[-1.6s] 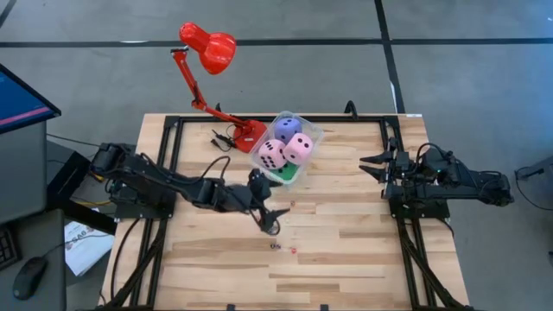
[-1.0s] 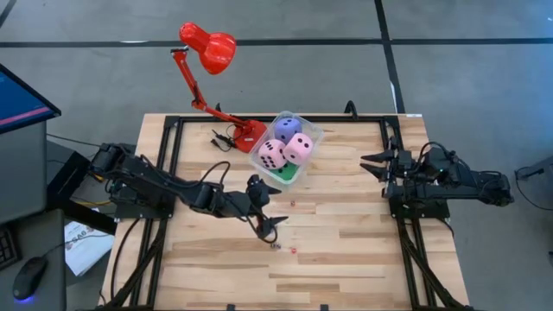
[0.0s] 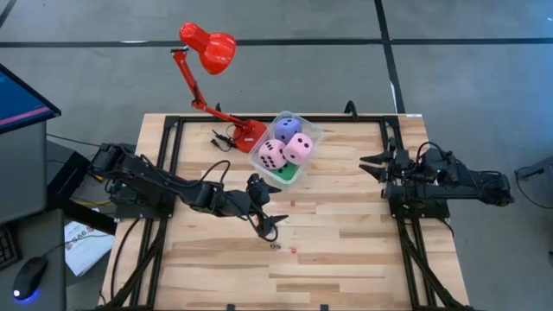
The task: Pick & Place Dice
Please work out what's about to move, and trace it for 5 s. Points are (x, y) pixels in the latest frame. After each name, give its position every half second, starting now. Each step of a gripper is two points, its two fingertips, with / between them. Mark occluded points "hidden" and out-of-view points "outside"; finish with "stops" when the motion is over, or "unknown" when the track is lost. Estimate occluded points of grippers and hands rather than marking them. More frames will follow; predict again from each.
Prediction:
left gripper: (282, 189)/(289, 215) (280, 195)/(287, 221) (279, 201)/(285, 226) (273, 205)/(280, 230) (262, 207)/(270, 229) (250, 209)/(259, 229) (242, 208)/(253, 227) (244, 205)/(254, 224) (246, 205)/(256, 224) (247, 203)/(257, 223) (250, 202)/(261, 221)
right gripper: (359, 158)/(359, 166) (357, 163)/(356, 169) (354, 169)/(354, 172) stops

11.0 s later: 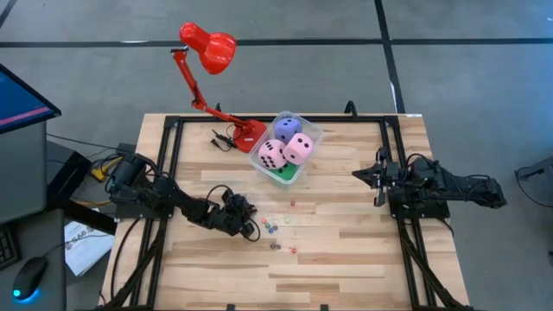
small red die: (255, 210) (257, 202) (259, 194) (263, 178) (270, 165) (283, 167) hidden hidden hidden hidden hidden
left gripper: (254, 206)/(257, 211) (256, 199)/(259, 203) (258, 191)/(261, 195) (262, 175)/(266, 180) (269, 162)/(273, 166) (282, 163)/(286, 167) (282, 161)/(288, 167) (283, 161)/(289, 168) (283, 171)/(289, 181) (280, 188)/(283, 198) (279, 199)/(281, 208)

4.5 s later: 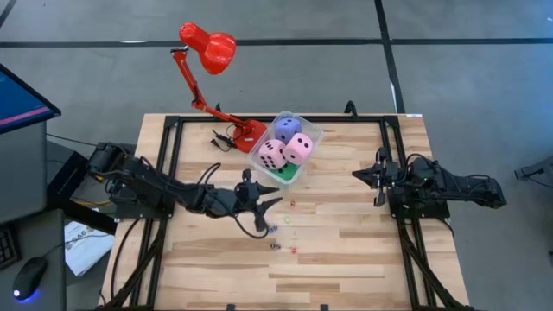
left gripper: (280, 188)/(283, 198) (279, 199)/(281, 208) (278, 209)/(279, 218) (272, 213)/(273, 221) (266, 217)/(267, 225) (265, 218)/(267, 226) (264, 219)/(267, 225) (262, 216)/(266, 222) (264, 217)/(268, 223) (266, 219)/(270, 225) (265, 210)/(269, 216)

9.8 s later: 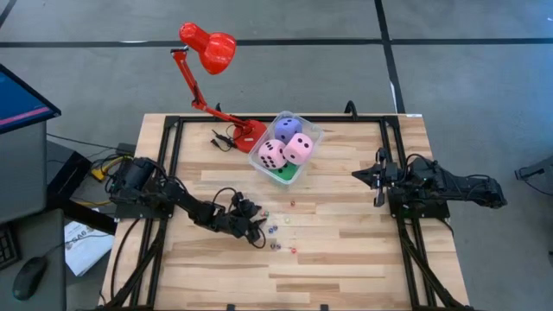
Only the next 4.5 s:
small red die: (262, 213) (262, 213) (263, 212) (263, 212) (262, 212) (264, 207) (268, 191) (272, 174) (283, 168) (285, 168)
left gripper: (262, 207)/(267, 219) (262, 207)/(267, 219) (263, 209)/(267, 215) (264, 209)/(267, 214) (263, 209)/(266, 215) (263, 204)/(266, 209) (267, 188)/(271, 193) (271, 172)/(276, 176) (282, 165)/(286, 170) (284, 165)/(289, 170)

